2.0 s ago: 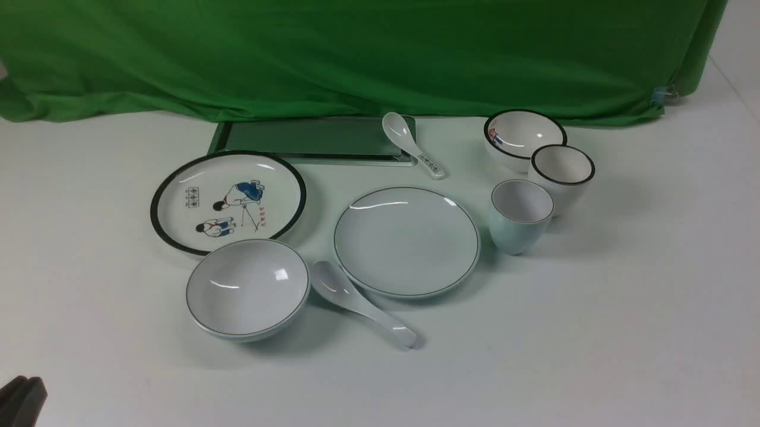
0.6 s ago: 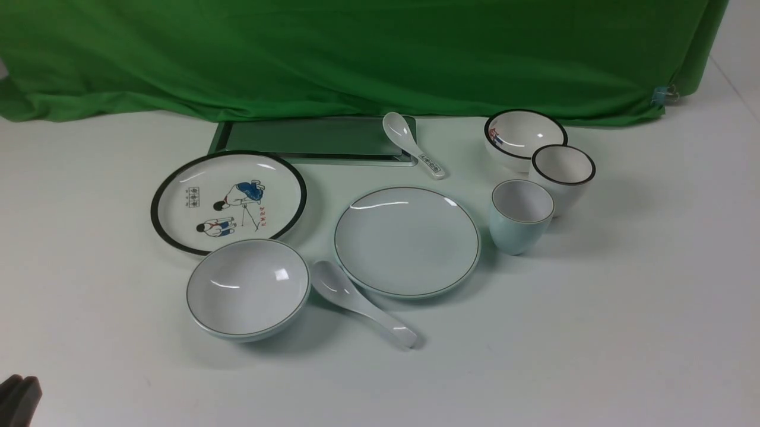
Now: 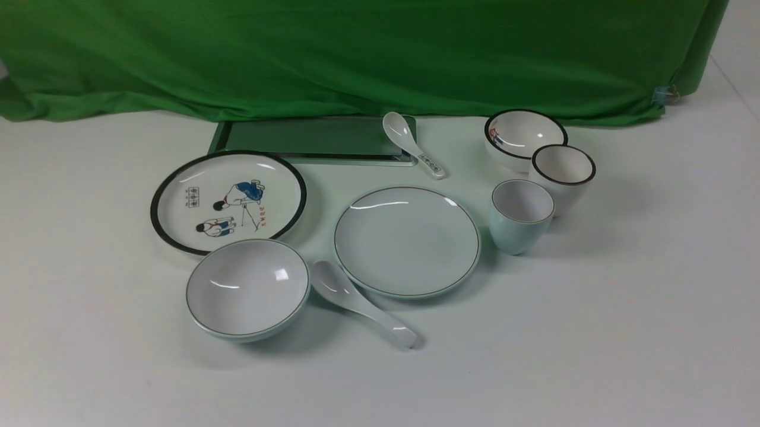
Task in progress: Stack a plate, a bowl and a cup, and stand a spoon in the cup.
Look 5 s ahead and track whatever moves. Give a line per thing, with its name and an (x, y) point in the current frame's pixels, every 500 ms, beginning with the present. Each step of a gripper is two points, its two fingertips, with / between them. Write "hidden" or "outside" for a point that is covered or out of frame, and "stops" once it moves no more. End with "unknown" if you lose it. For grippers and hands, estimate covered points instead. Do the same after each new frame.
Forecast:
pale blue bowl: (248, 289) (248, 289) (246, 290) (276, 277) (327, 255) (379, 232) (404, 228) stops
pale blue cup: (520, 216) (520, 216) (520, 216) (520, 216) (520, 216) (520, 216) (520, 216) (520, 216) (522, 218) (444, 171) (407, 221)
robot's left gripper: outside outside (153, 261)/(158, 261) (182, 284)/(221, 287) (219, 263)/(221, 263) (359, 210)/(361, 210) (358, 214)/(373, 217) (288, 28)/(315, 36) (138, 195)/(147, 200) (128, 289)/(137, 294) (131, 292)/(139, 297)
robot's right gripper: outside outside (637, 268)/(640, 267) (592, 262)/(610, 251) (588, 257)/(605, 247) (581, 264)/(596, 255) (547, 222)/(573, 210) (540, 200)/(574, 195) (548, 199)/(553, 198) (463, 143)/(467, 141) (420, 189)/(433, 181)

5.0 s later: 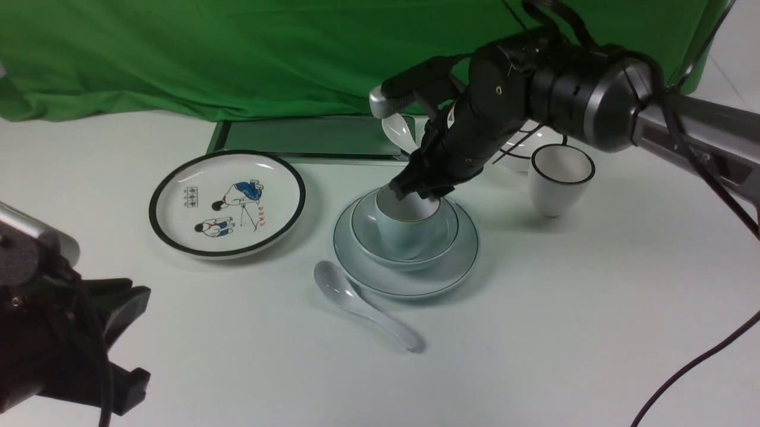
plain pale blue spoon: (366, 306) (364, 307) (358, 312) (332, 326) (297, 324) (296, 306) (330, 194) (362, 172) (382, 183) (399, 180) (399, 180)
robot's left gripper: (131, 292)/(139, 297) (132, 288)/(141, 293) (132, 288)/(141, 293) (132, 288)/(141, 293) (124, 285)/(133, 290) (99, 266)/(109, 270) (82, 264)/(94, 269) (81, 259)/(93, 264) (30, 245)/(44, 250) (1, 270)/(1, 270) (14, 289)/(14, 289)
robot's right gripper: (420, 189)/(433, 181) (440, 229)/(446, 223) (411, 305)/(411, 304) (336, 352)/(337, 351) (272, 347)/(275, 326) (263, 341)/(265, 331) (253, 185)/(258, 181) (345, 161)/(349, 158) (372, 139)/(390, 124) (600, 70)/(602, 69) (662, 293)/(664, 292)

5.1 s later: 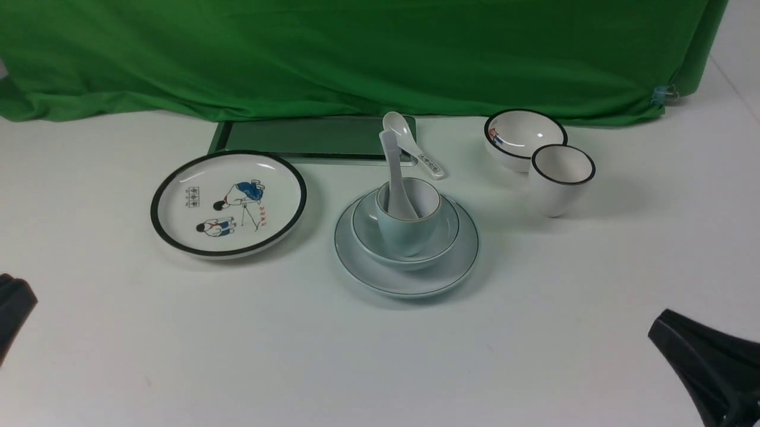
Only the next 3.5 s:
robot's left gripper: (14, 289)/(14, 289) (14, 289)/(14, 289) (13, 289)/(14, 290) (13, 289)/(14, 290) (8, 317)/(9, 317) (45, 396)/(45, 397) stops
robot's right gripper: (664, 323)/(666, 322) (672, 390)/(677, 386) outside outside outside outside outside outside

